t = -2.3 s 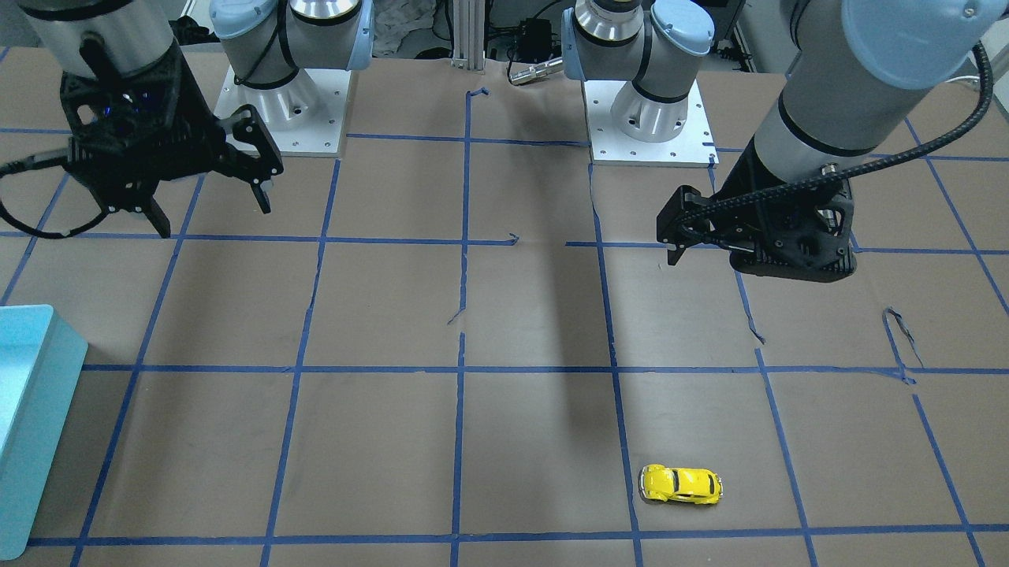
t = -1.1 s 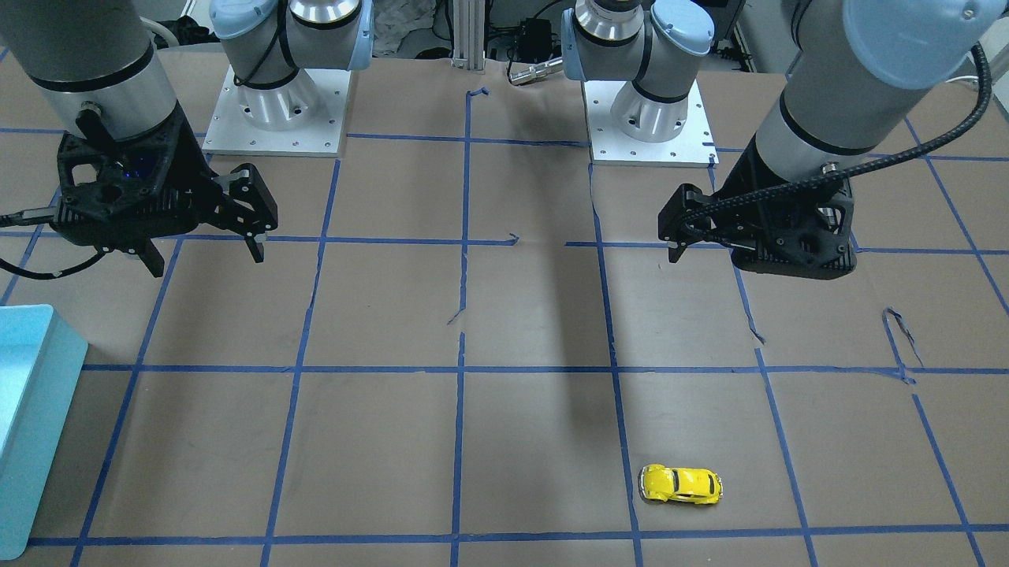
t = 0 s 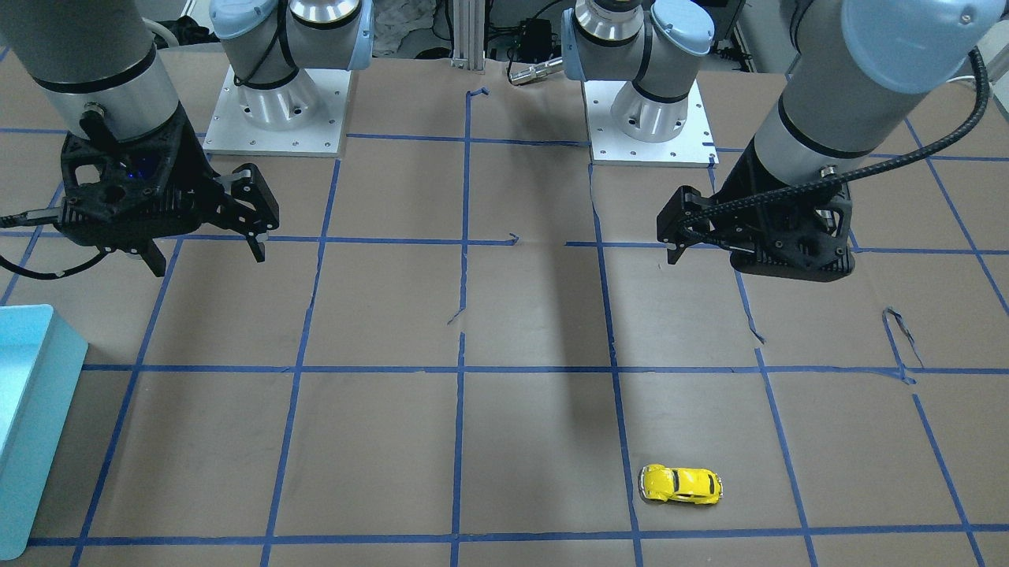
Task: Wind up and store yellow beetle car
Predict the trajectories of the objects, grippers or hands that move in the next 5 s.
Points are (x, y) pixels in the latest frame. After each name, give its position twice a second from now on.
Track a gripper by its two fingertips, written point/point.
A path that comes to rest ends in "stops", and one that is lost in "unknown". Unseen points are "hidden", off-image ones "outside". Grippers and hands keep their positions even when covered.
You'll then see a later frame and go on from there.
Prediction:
yellow beetle toy car: (681, 484) (681, 484) (681, 484) (681, 484) (681, 484) (681, 484) (681, 484) (681, 484) (660, 478) (629, 471) (605, 465)
robot's left gripper: (753, 267)/(674, 257) (752, 266)/(674, 257) (761, 276)/(683, 271) (764, 299)/(702, 330) (735, 342)/(721, 404) (706, 411)/(710, 477) (691, 439)/(697, 502) (682, 447)/(688, 507) (683, 470)/(688, 501) (651, 468)/(658, 500) (599, 449)/(604, 480)

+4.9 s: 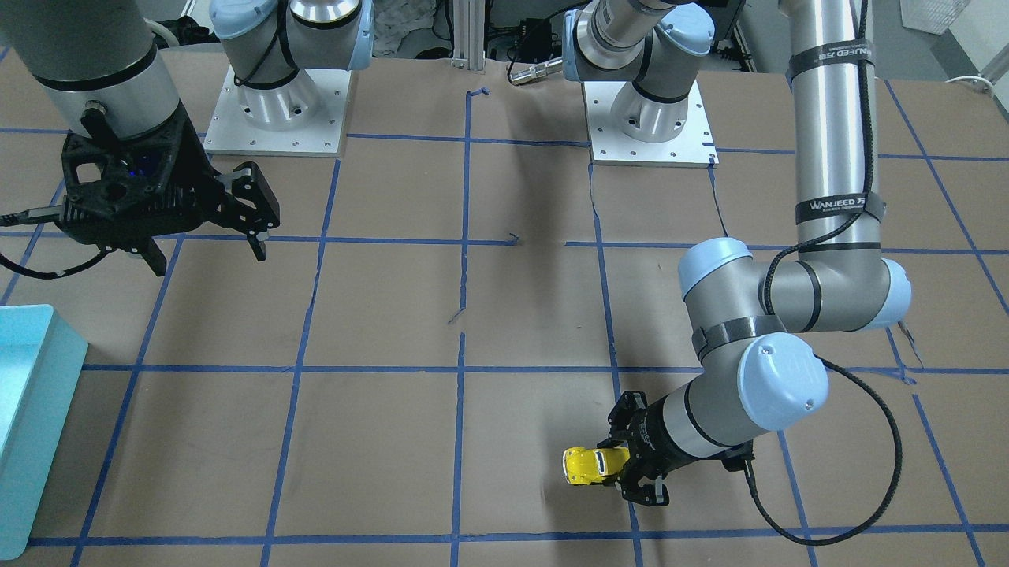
yellow beetle toy car: (602, 465) (618, 465) (633, 466) (673, 466) (718, 464) (757, 458) (795, 452) (757, 444) (650, 436) (543, 428) (435, 420)
robot's left gripper: (602, 451)/(608, 482) (598, 448)/(601, 478) (626, 453)/(630, 483) (676, 454)/(680, 484) (724, 453)/(729, 482) (764, 445)/(768, 473) (807, 440)/(812, 468) (836, 435)/(856, 494) (871, 430)/(887, 494) (934, 388)/(924, 448) (941, 341)/(891, 383)

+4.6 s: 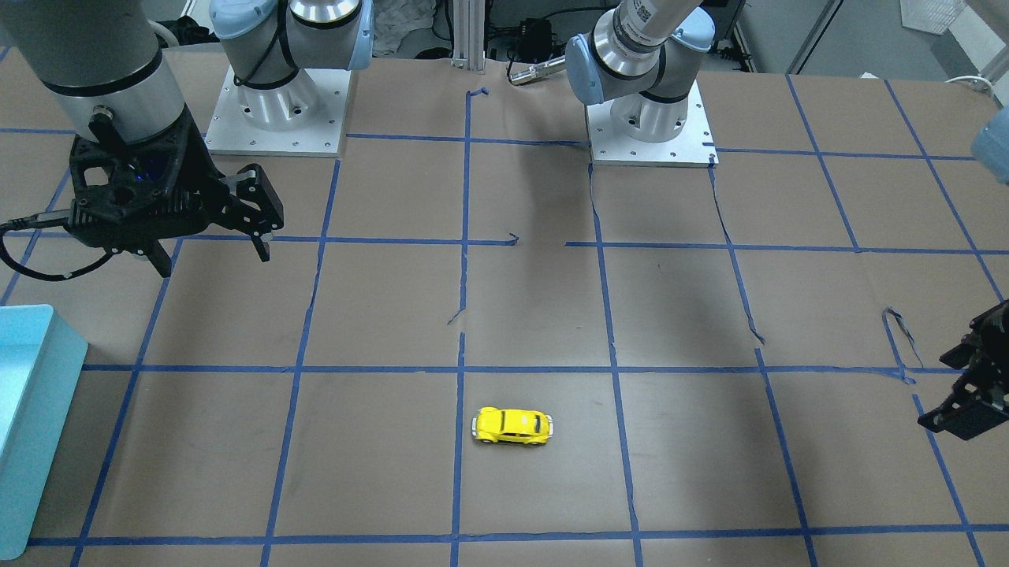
yellow beetle toy car: (512, 425) (403, 418) (377, 417) (366, 416) (366, 416) (366, 416) (366, 416) (334, 415) (205, 411) (77, 407) (3, 406)
robot's left gripper: (945, 369)/(926, 427) (928, 339)/(867, 373) (906, 334)/(838, 357) (909, 323)/(836, 340) (910, 322)/(837, 339) (896, 322)/(821, 335) (882, 313)/(808, 325) stops
robot's right gripper: (263, 256)/(173, 270) (263, 256)/(173, 271) (257, 260)/(167, 277) (242, 289)/(160, 330) (317, 349)/(274, 410) (364, 371)/(345, 431) (371, 378)/(362, 432) (371, 394)/(365, 430) (320, 413)/(310, 444) (98, 396)/(76, 431) outside

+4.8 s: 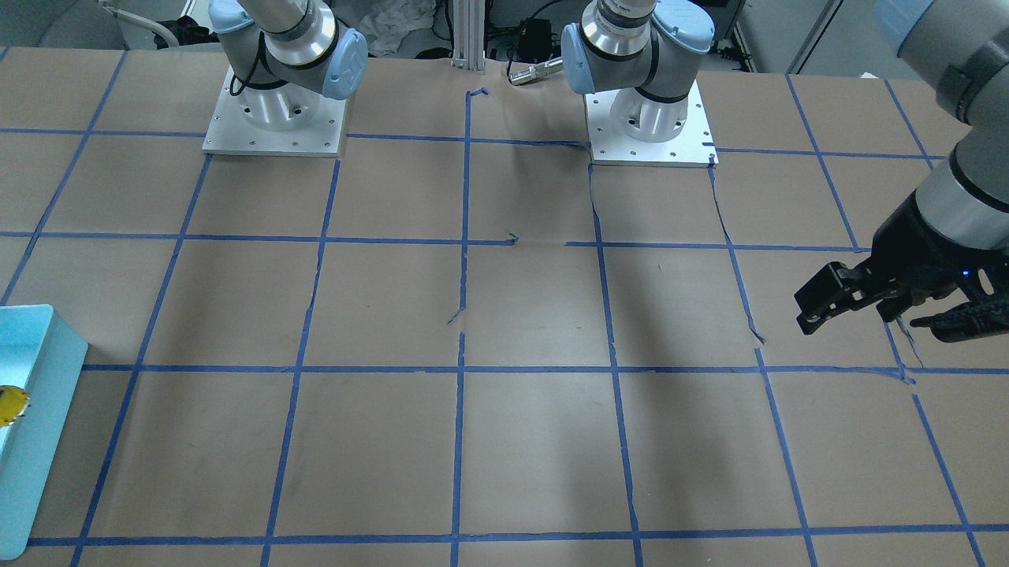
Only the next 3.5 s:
robot's left gripper: (878, 316)/(806, 328) (878, 318)/(805, 329) (877, 319)/(804, 330) (869, 322)/(797, 333) (846, 311)/(768, 317) (845, 279)/(761, 279) (778, 273)/(695, 265) (764, 272)/(682, 263)
robot's right gripper: outside outside outside outside (6, 368)/outside (212, 337)/(142, 397) (297, 267)/(212, 299) (272, 232)/(181, 246)

